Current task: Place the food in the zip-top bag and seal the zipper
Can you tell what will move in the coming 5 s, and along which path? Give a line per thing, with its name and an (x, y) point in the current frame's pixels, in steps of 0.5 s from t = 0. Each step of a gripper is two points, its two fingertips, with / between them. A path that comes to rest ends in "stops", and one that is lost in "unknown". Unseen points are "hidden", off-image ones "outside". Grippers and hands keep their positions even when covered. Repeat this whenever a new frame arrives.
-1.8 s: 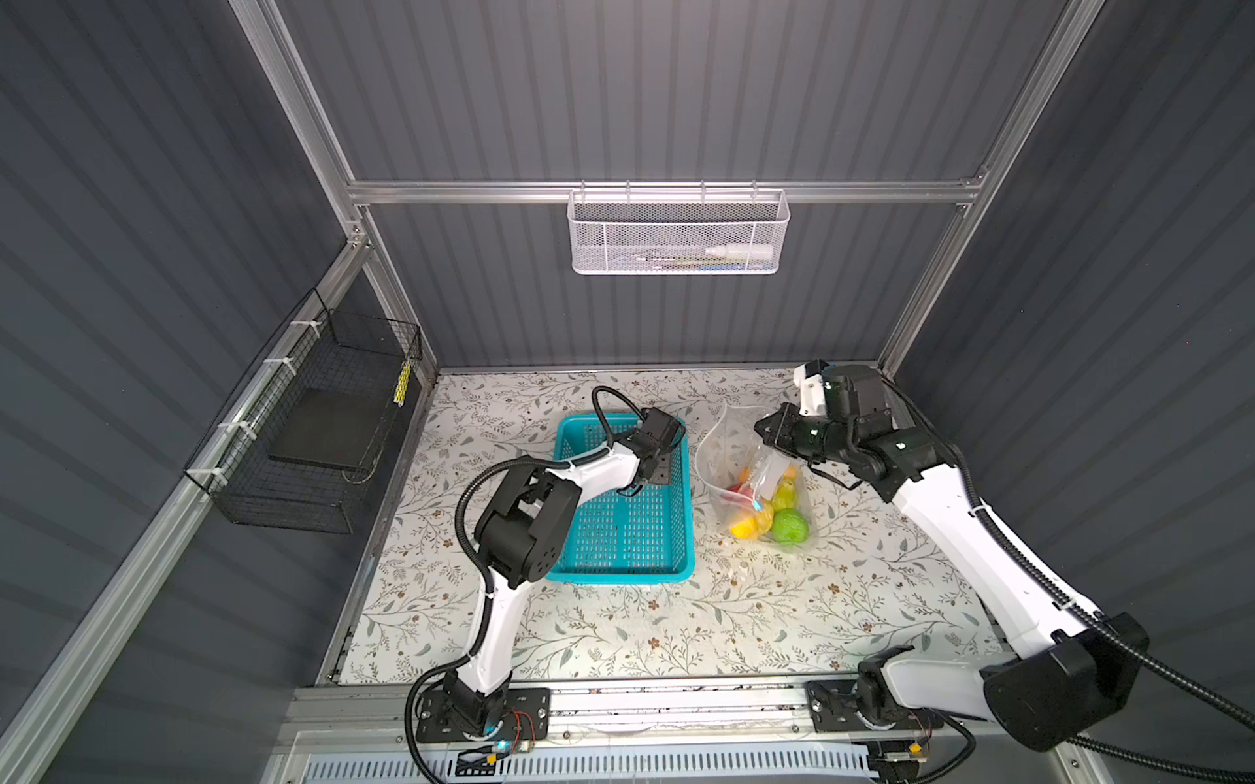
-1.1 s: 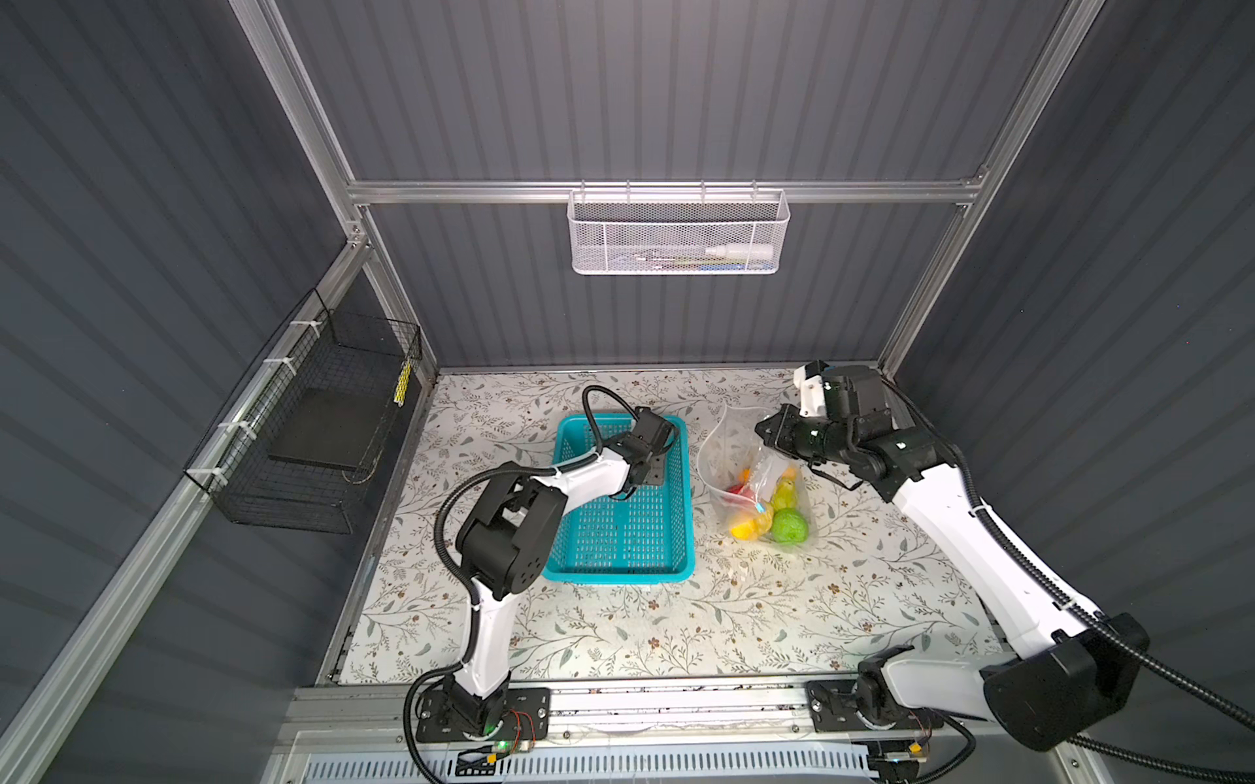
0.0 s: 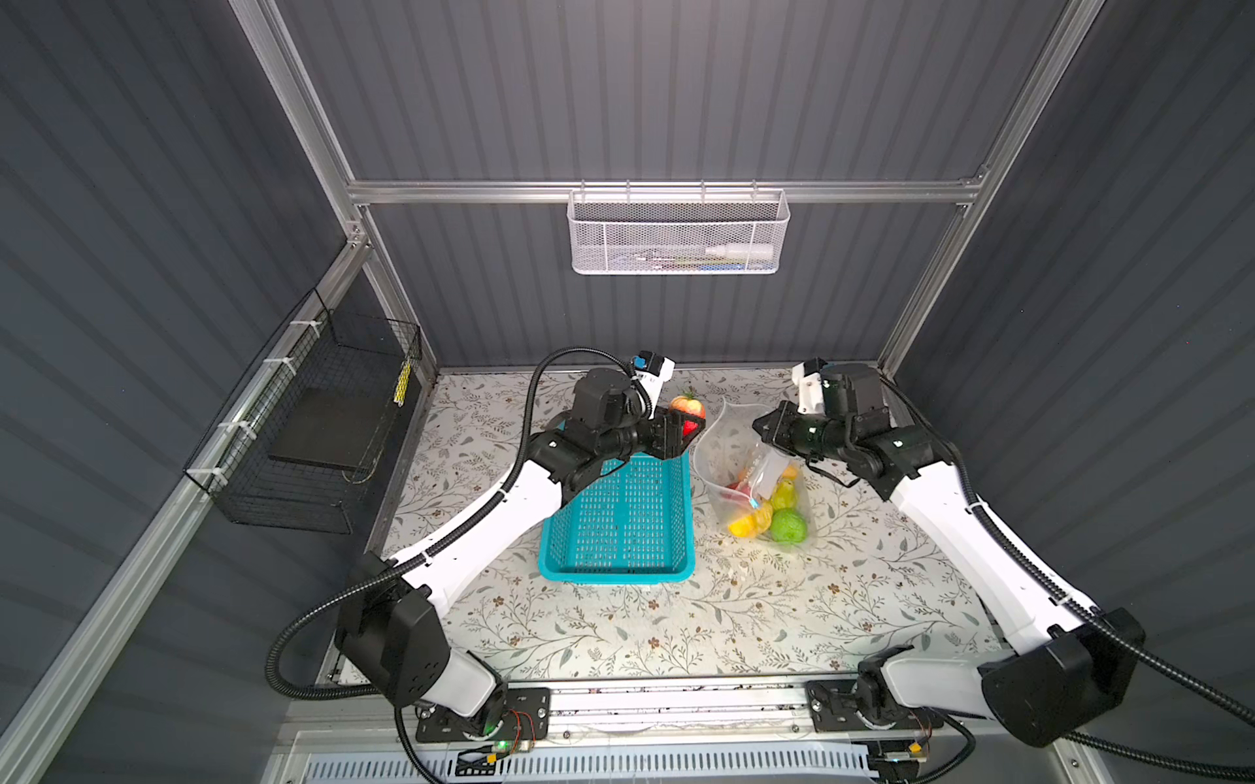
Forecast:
red-yellow peach: (686, 414) (739, 431) (731, 441) (725, 482) (727, 495) (730, 492) (733, 490) (733, 489) (733, 489) (733, 488) hidden
teal plastic basket: (620, 498) (620, 498) (620, 498) (620, 498) (620, 498) (620, 498) (620, 498) (599, 492) (578, 487) (561, 482) (561, 482)
robot's left gripper: (682, 418)/(704, 425) (732, 433)/(752, 444) (720, 446)/(743, 454) (717, 439)/(749, 447) (665, 408)/(714, 415) (623, 466)/(673, 467) (646, 496)/(694, 500) (646, 496)/(694, 502) (590, 485)/(638, 489) (646, 452)/(698, 461) (705, 458)/(753, 470)
robot's right gripper: (753, 421)/(754, 421) (753, 420)/(753, 420) (753, 417)/(754, 417) (755, 417)/(755, 417) (757, 416)/(757, 416) (764, 412)/(764, 412) (793, 419)/(793, 419) (793, 418)/(794, 418) stops

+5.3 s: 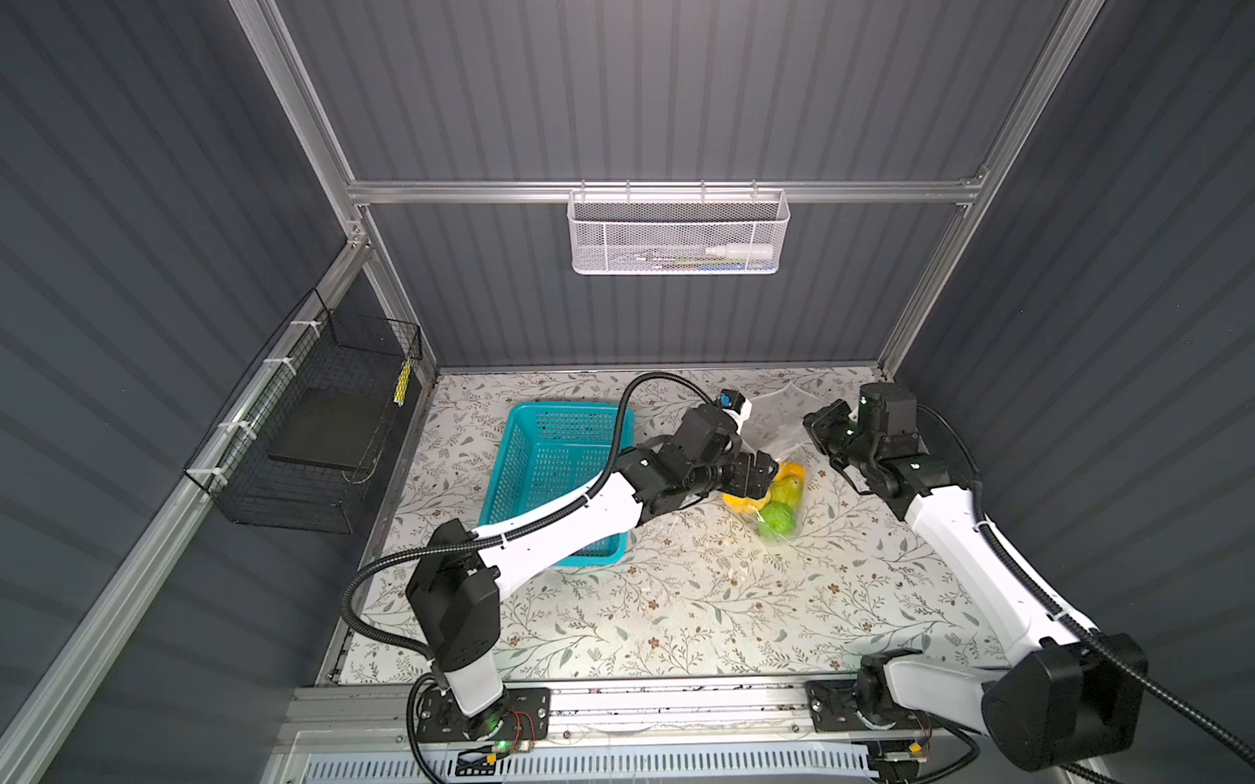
red-yellow peach: hidden hidden hidden hidden hidden hidden hidden (755, 453) (731, 476) (720, 512) (720, 514)
clear zip-top bag: (773, 466) (775, 466) (775, 466) (778, 468) (782, 469) (784, 470) (784, 466) (780, 449) (761, 461) (751, 481) (746, 482)
round green fruit: (777, 517) (777, 517) (777, 517) (781, 520) (786, 523) (790, 525) (783, 520) (752, 505) (712, 505) (700, 519) (700, 519)
yellow lemon: (735, 500) (741, 502) (741, 496) (744, 499) (750, 504) (752, 507) (746, 498) (736, 472) (709, 476) (702, 491) (702, 492)
small orange fruit: (792, 472) (794, 472) (796, 474) (799, 476) (804, 480) (806, 482) (810, 480) (808, 481) (773, 505) (761, 528) (761, 529)
robot's left gripper: (734, 458)/(777, 469) (755, 467)/(785, 477) (768, 459)/(777, 462) (782, 473)/(786, 474) (790, 483)/(793, 485) (793, 488)/(796, 490) (775, 478)/(778, 481) (725, 408)/(728, 411) (724, 427)/(727, 430) (734, 454)/(735, 458) (736, 455)/(737, 459)
robot's right gripper: (808, 413)/(808, 413) (809, 414)/(809, 414) (811, 421)/(811, 421) (805, 395)/(817, 409) (797, 381)/(818, 402) (780, 370)/(799, 387) (803, 379)/(803, 379) (840, 365)/(840, 365) (824, 410)/(839, 420) (774, 428)/(799, 411) (753, 456)/(770, 437)

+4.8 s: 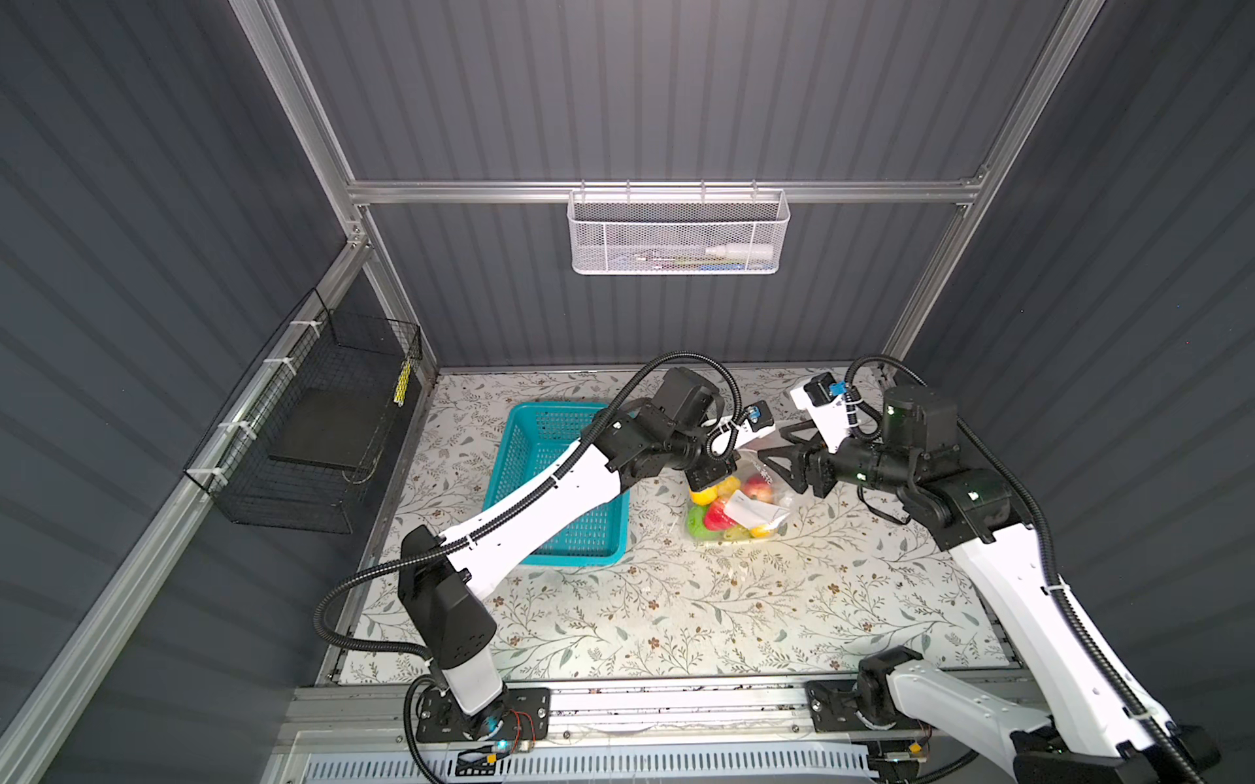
robot's left gripper: (735, 455)/(737, 458) (737, 451)/(739, 456) (666, 369)/(703, 408) (695, 395)/(716, 417) (714, 416)/(723, 426) (724, 410)/(728, 414) (729, 411)/(730, 412) (731, 425)/(731, 426) stops
robot's right gripper: (758, 453)/(778, 431) (751, 447)/(751, 447) (750, 437)/(750, 437) (750, 428)/(751, 427) (750, 428)/(751, 428) (750, 428)/(750, 428) (757, 413)/(763, 408) (738, 410)/(747, 394) (729, 421)/(736, 406) (730, 423)/(734, 415) (728, 425)/(732, 417)

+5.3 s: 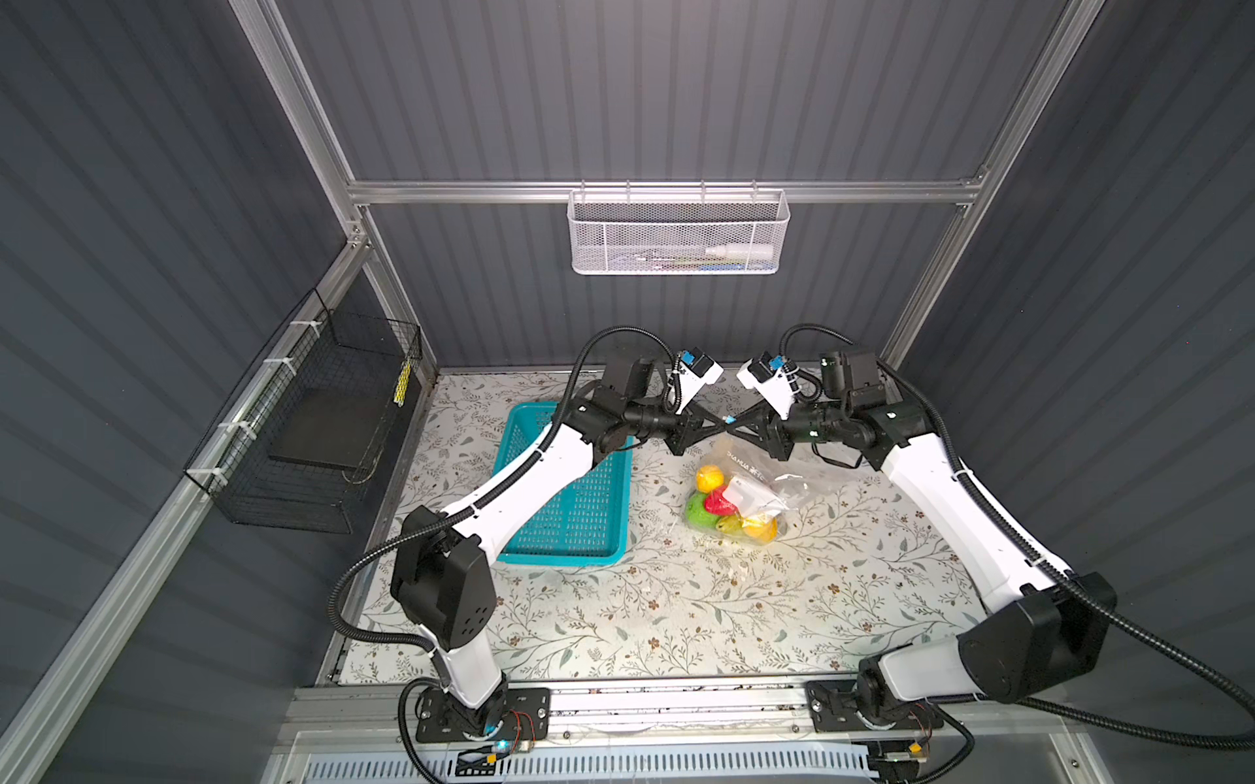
red-yellow peach: (722, 502) (722, 502) (721, 503) (720, 504) (720, 506) (720, 512) (722, 516) (718, 515) (697, 500) (676, 485) (667, 480)
clear zip-top bag: (749, 484) (749, 484) (751, 485) (753, 485) (756, 486) (764, 488) (756, 492) (744, 490) (727, 474) (710, 458) (704, 451)
round green fruit: (702, 510) (702, 510) (702, 510) (702, 511) (702, 512) (702, 514) (702, 523) (697, 524) (679, 506) (661, 488) (654, 482)
yellow lemon: (710, 478) (710, 478) (711, 479) (711, 480) (712, 480) (712, 485) (707, 493) (700, 495) (685, 478) (670, 461) (662, 454)
small orange fruit: (761, 527) (761, 527) (761, 529) (761, 530) (761, 531) (759, 535) (759, 536) (753, 535) (733, 527) (713, 518) (705, 514)
robot's left gripper: (726, 427)/(726, 428) (725, 424)/(725, 425) (723, 422)/(724, 422) (709, 407)/(710, 407) (716, 410)/(729, 428) (738, 419)/(747, 435) (745, 430)/(746, 430) (744, 437)/(745, 438) (741, 432)/(741, 433) (704, 404)/(704, 405) (677, 386)/(677, 386)
robot's right gripper: (726, 427)/(729, 422) (725, 421)/(726, 418) (729, 423)/(730, 420) (740, 437)/(742, 435) (741, 423)/(742, 421) (738, 418)/(740, 416) (742, 426)/(744, 424) (748, 435)/(750, 433) (755, 435)/(757, 433) (766, 435)/(768, 433) (775, 448)/(777, 446)

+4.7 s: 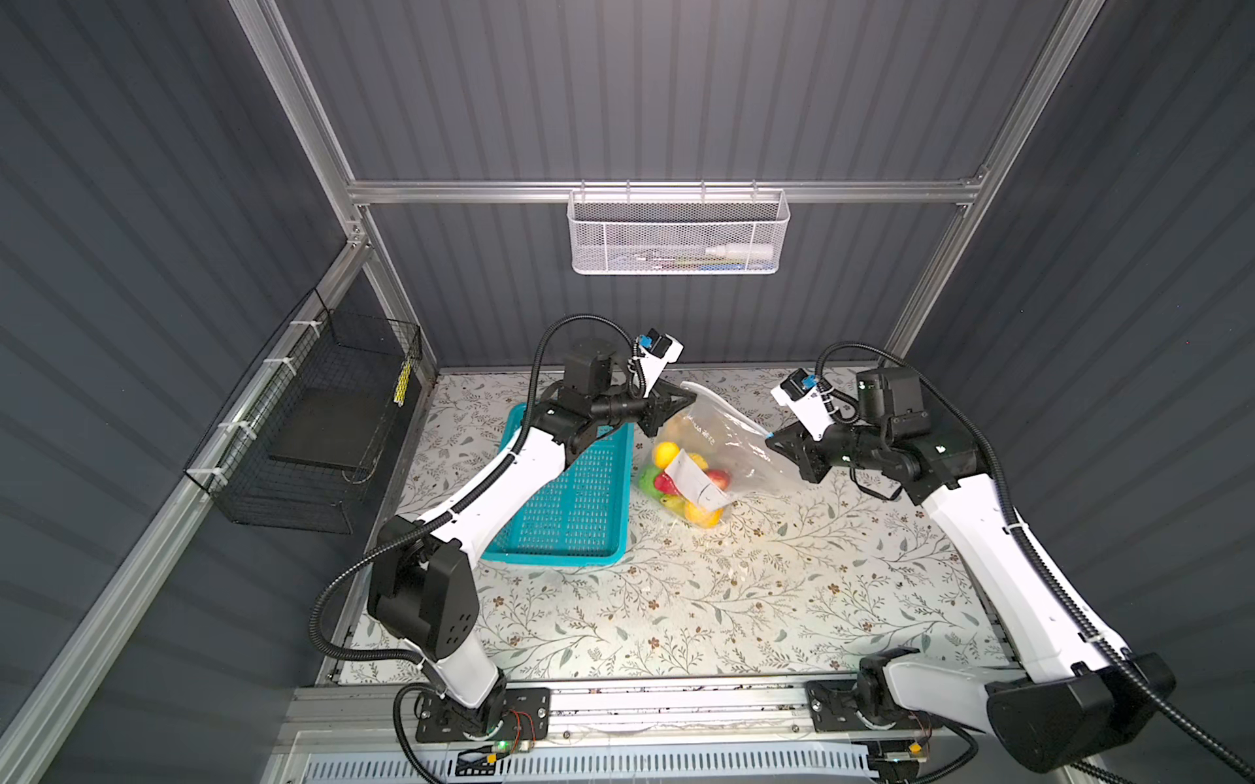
red-yellow peach: (669, 480) (666, 479) (663, 478) (663, 478) (657, 474) (655, 472) (674, 484) (695, 500) (706, 523) (714, 497) (714, 485)
clear zip-top bag: (704, 453) (704, 450) (704, 447) (704, 447) (696, 439) (694, 437) (711, 449) (729, 465) (738, 484) stops
round green fruit: (655, 482) (654, 481) (653, 480) (653, 480) (647, 480) (645, 480) (660, 490) (675, 505) (680, 530) (690, 523) (693, 519)
yellow lemon: (665, 455) (661, 454) (657, 453) (657, 453) (648, 450) (645, 449) (663, 460) (682, 475) (692, 497) stops
small orange fruit: (706, 515) (704, 514) (702, 512) (702, 512) (696, 501) (694, 498) (715, 512) (736, 532) (742, 566) (751, 546) (754, 537)
robot's left gripper: (690, 394)/(691, 395) (673, 384)/(673, 384) (670, 384)/(670, 384) (669, 385)/(670, 386) (652, 379)/(653, 379) (658, 379)/(658, 380) (672, 394)/(673, 394) (688, 413)/(688, 413) (670, 428)/(700, 431) (559, 403)/(603, 395) (473, 434)/(520, 418)
robot's right gripper: (768, 439)/(771, 437) (780, 453)/(782, 451) (792, 460)/(794, 458) (793, 460)/(796, 458) (778, 446)/(804, 437) (762, 441)/(785, 439) (762, 437)/(762, 437) (792, 470)/(792, 469) (793, 477)/(793, 477) (797, 447)/(798, 447) (799, 416)/(827, 427)

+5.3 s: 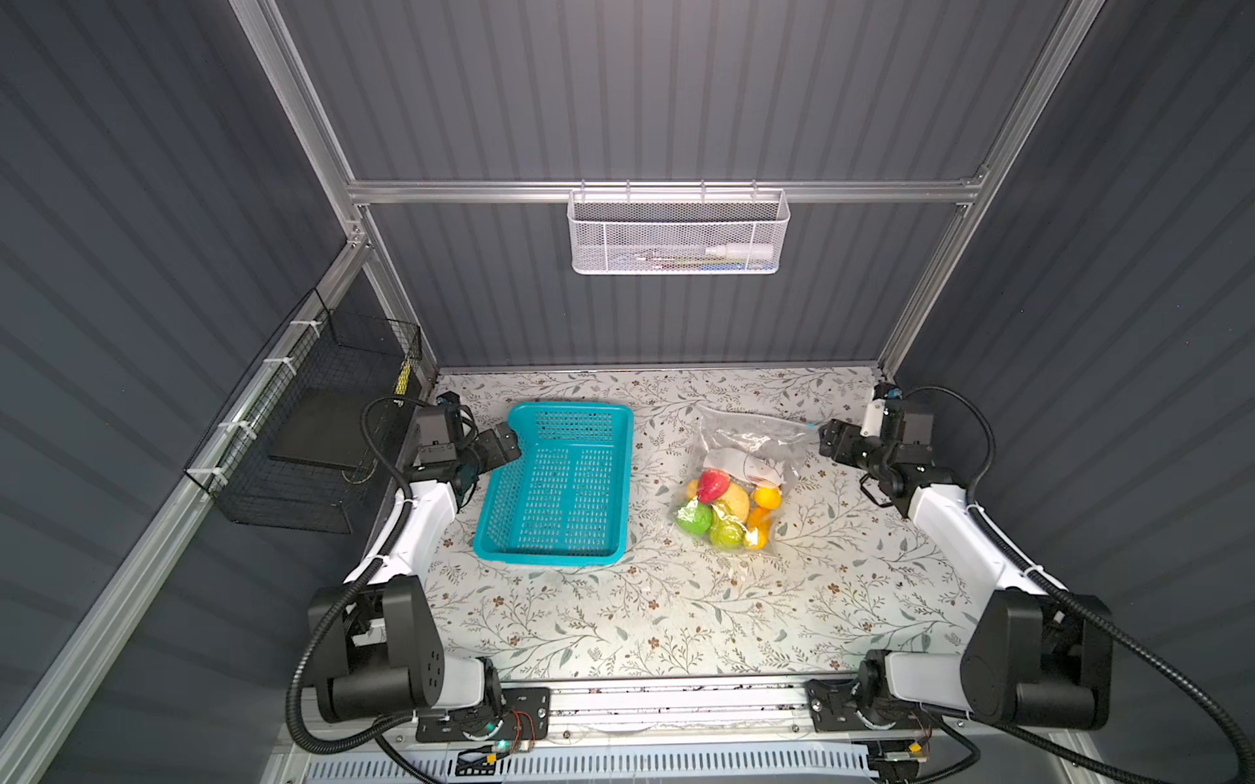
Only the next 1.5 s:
teal plastic basket: (561, 482) (610, 482) (632, 482) (633, 482)
robot's left gripper: (473, 454)/(516, 436) (530, 470)/(565, 452) (543, 450)/(582, 437) (473, 470)/(519, 457)
robot's right gripper: (823, 426)/(861, 435) (820, 470)/(859, 475) stops

